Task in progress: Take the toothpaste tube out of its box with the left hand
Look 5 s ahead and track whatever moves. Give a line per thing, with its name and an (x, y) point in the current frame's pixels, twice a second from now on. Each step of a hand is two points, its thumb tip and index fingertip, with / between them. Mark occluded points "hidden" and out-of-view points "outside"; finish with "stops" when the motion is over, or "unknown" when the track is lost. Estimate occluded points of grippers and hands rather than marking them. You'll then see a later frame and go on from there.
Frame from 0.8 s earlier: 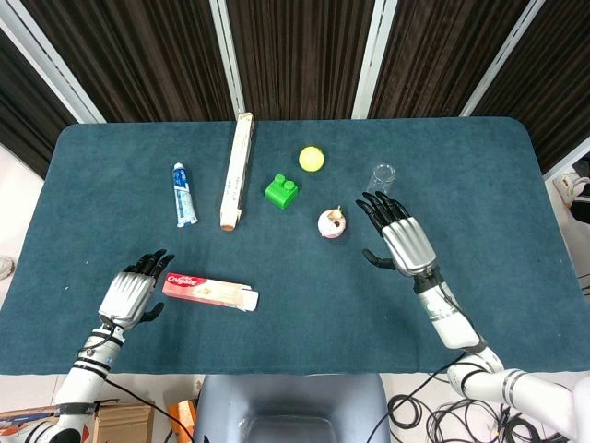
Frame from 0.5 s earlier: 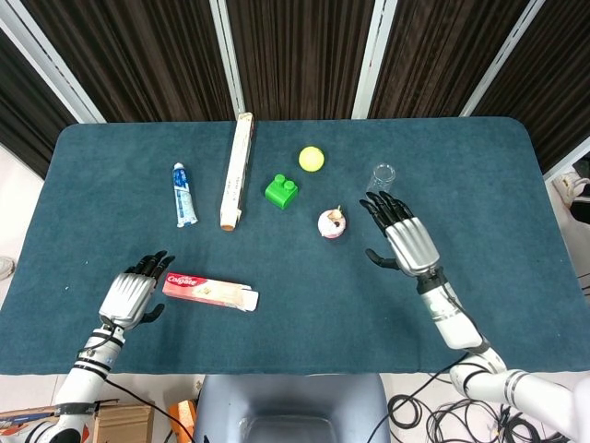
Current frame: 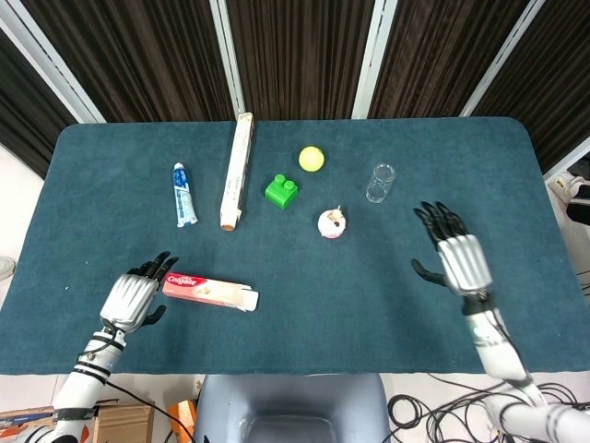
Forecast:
red Colgate toothpaste box: (210, 292) (210, 292) (210, 292) (210, 291) (194, 285) (167, 277) (110, 267) (103, 243) (133, 262) (153, 310) (159, 319)
left robot hand: (164, 306)/(177, 258) (194, 314)/(214, 268) (215, 316)/(235, 273) (210, 303)/(225, 270) (196, 296)/(209, 267) (176, 288)/(185, 262) (142, 275)/(143, 254) (137, 257)/(138, 234) (140, 275)/(149, 247) (149, 323)/(161, 293) (143, 328)/(161, 279)
right robot hand: (413, 261)/(415, 209) (467, 330)/(471, 276) (469, 358)/(467, 303) (466, 365)/(458, 311) (465, 367)/(455, 314) (464, 370)/(451, 316) (462, 372)/(448, 319) (462, 375)/(446, 322) stops

